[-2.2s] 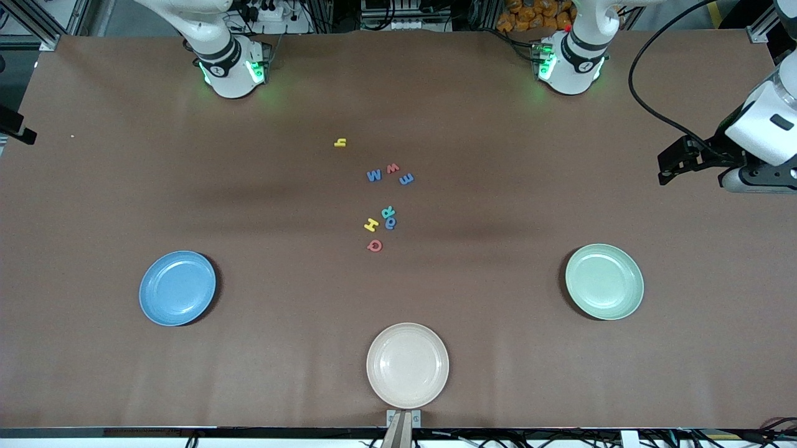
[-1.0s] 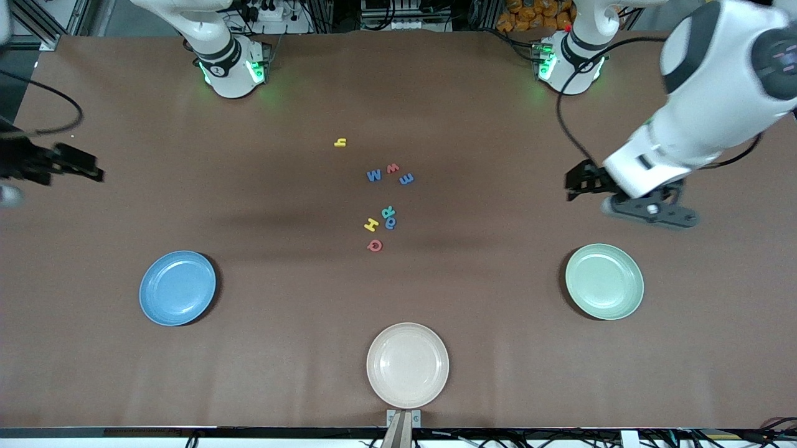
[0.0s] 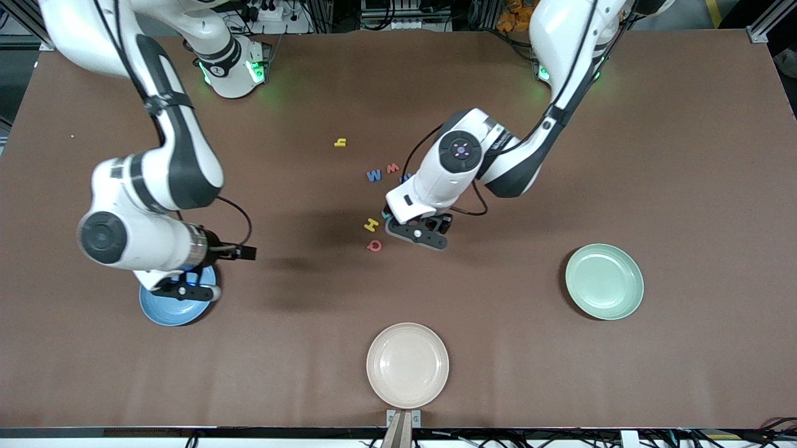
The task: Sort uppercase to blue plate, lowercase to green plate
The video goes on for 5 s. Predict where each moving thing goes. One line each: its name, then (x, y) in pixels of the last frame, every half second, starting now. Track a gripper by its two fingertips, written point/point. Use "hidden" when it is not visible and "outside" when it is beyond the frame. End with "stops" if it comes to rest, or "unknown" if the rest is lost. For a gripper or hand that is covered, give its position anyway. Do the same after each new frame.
robot's left gripper: (393, 219)/(425, 231) (375, 223)/(399, 231) (370, 230)/(392, 236) (373, 231)/(392, 236) (376, 230)/(395, 235) (377, 229)/(395, 234) (377, 226)/(395, 231) (380, 226)/(395, 230) (383, 226)/(395, 230) stops
robot's right gripper: (215, 250)/(251, 254) (271, 261)/(302, 272) (261, 264)/(291, 275) (262, 262)/(293, 273) (263, 262)/(293, 273) (263, 262)/(293, 273) (263, 262)/(293, 273) (263, 262)/(293, 273) (263, 262)/(293, 273) (263, 263)/(294, 274) (270, 264)/(300, 274)

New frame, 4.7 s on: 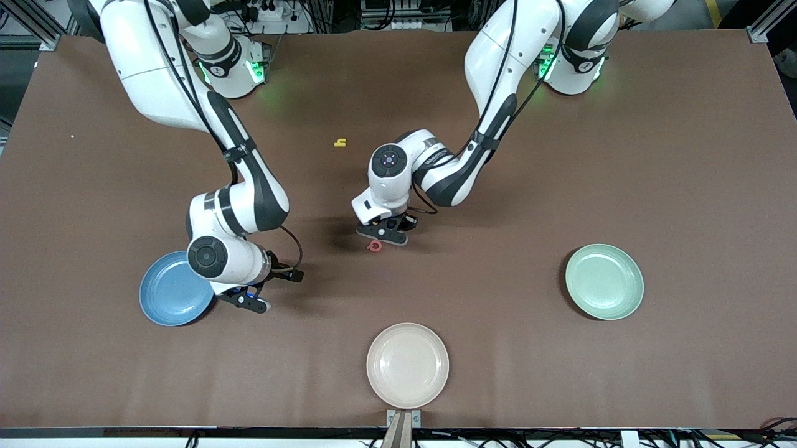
robot's left gripper: (386, 227)/(395, 229) (387, 229)/(396, 232) (426, 254)/(436, 256) (499, 272)/(509, 275) (551, 282)/(562, 283) (559, 282)/(569, 284) (571, 283)/(581, 285) (579, 285)/(588, 287) (581, 286)/(593, 287) (575, 287)/(609, 292) (583, 279)/(621, 285)
robot's right gripper: (265, 263)/(296, 273) (281, 262)/(311, 273) (300, 256)/(330, 267) (361, 231)/(392, 239) (363, 237)/(393, 245) (361, 240)/(391, 248) (364, 243)/(394, 252) (364, 244)/(395, 252) (363, 243)/(393, 251) stops

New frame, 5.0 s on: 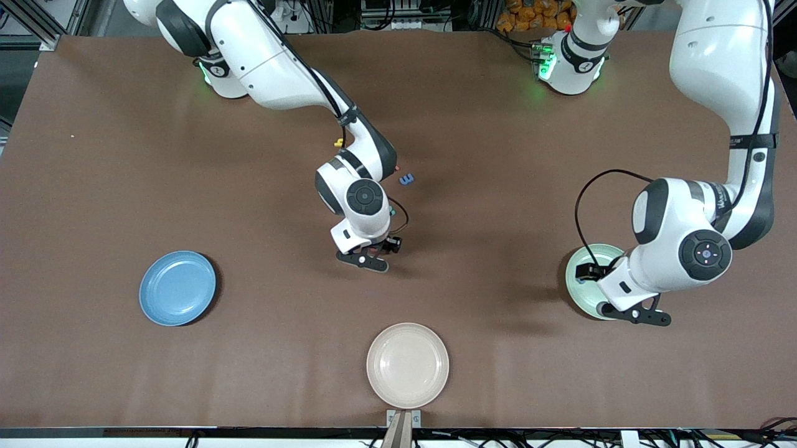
robot's left gripper: (583, 279)/(621, 285) (576, 267)/(616, 275) (579, 267)/(620, 274) (577, 266)/(618, 274) (555, 260)/(595, 271) (496, 237)/(532, 255) (437, 210)/(467, 233) (420, 192)/(449, 211) (404, 169)/(430, 187) (400, 164)/(423, 184) (397, 163)/(419, 182)
robot's right gripper: (362, 243)/(387, 249) (370, 246)/(382, 249) (341, 268)/(353, 270) (266, 299)/(279, 301) (193, 313)/(207, 311) (148, 308)/(162, 304) (149, 295)/(162, 291) (152, 293)/(182, 284) (152, 295)/(185, 284) stops

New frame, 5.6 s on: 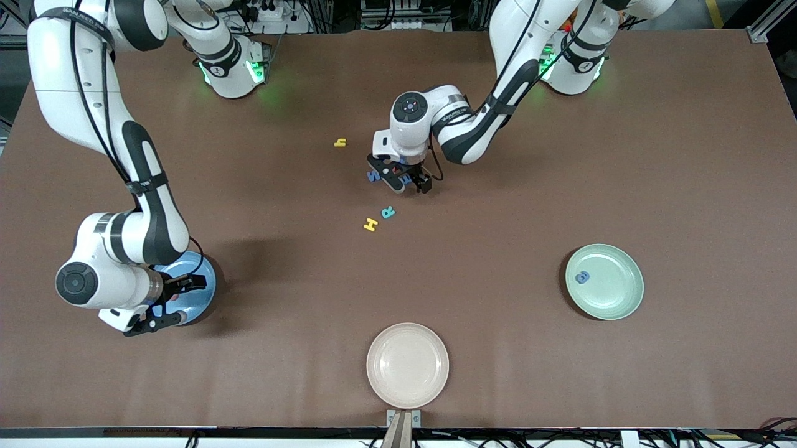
robot's left gripper: (397, 168)/(418, 189) (400, 168)/(420, 188) (401, 170)/(419, 189) (402, 173)/(417, 190) (403, 174)/(416, 190) (403, 178)/(411, 188) (407, 188)/(413, 194) (465, 233)/(474, 237) (532, 262)/(543, 265) (576, 282)/(587, 284) (589, 283)/(599, 286)
robot's right gripper: (168, 295)/(201, 285) (167, 295)/(200, 285) (167, 294)/(200, 285) (166, 294)/(200, 285) (166, 295)/(199, 285) (166, 295)/(199, 286) (204, 286)/(238, 285) (289, 254)/(322, 264) (340, 232)/(368, 247) (357, 215)/(385, 228) (354, 210)/(381, 221)

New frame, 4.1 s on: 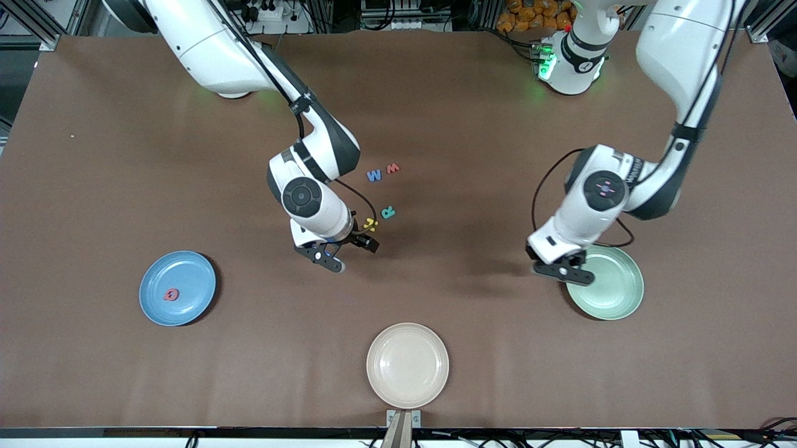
yellow letter H: (371, 225) (371, 225) (371, 225) (371, 225) (371, 225) (371, 226) (368, 229) (364, 234) (297, 269) (208, 288) (198, 294)
robot's left gripper: (540, 265)/(550, 267) (578, 282)/(588, 284) (590, 284)/(600, 286) (600, 285)/(616, 290) (587, 283)/(623, 294) (561, 279)/(597, 288) (518, 266)/(555, 273) (468, 233)/(504, 242) (434, 185)/(465, 201) (403, 152)/(429, 172) (384, 146)/(405, 165)
robot's right gripper: (341, 232)/(369, 246) (359, 214)/(386, 226) (353, 210)/(381, 221) (353, 212)/(381, 223) (355, 215)/(383, 226) (356, 217)/(383, 227) (364, 223)/(375, 227) (359, 229)/(369, 234) (291, 267)/(303, 270) (205, 289)/(217, 289) (171, 288)/(191, 287)

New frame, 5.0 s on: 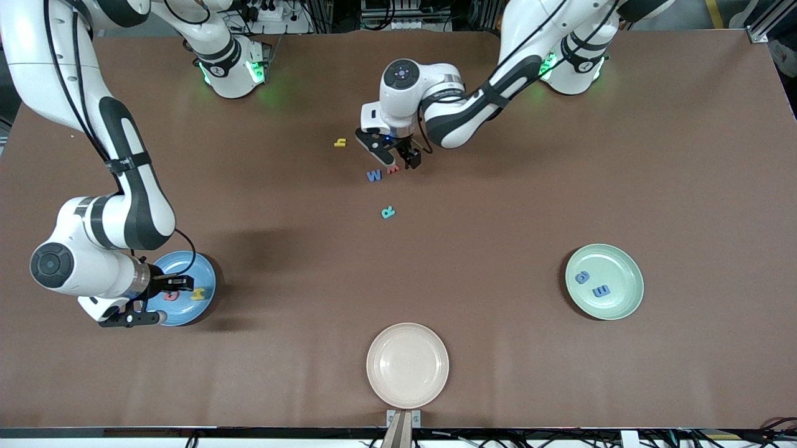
robot's left gripper: (384, 146)/(406, 165) (378, 152)/(399, 171) (379, 158)/(395, 175) (381, 158)/(395, 175) (383, 160)/(394, 176) (386, 164)/(395, 179) (391, 170)/(395, 176) (413, 189)/(420, 195) (498, 234)/(508, 238) (574, 263)/(585, 266) (591, 278)/(602, 280)
robot's right gripper: (171, 288)/(191, 287) (167, 286)/(201, 284) (175, 285)/(210, 283) (179, 283)/(214, 282) (207, 278)/(241, 281) (226, 274)/(260, 278) (230, 273)/(263, 278) (248, 267)/(280, 276) (313, 240)/(346, 248) (373, 185)/(404, 184) (356, 175)/(385, 171)

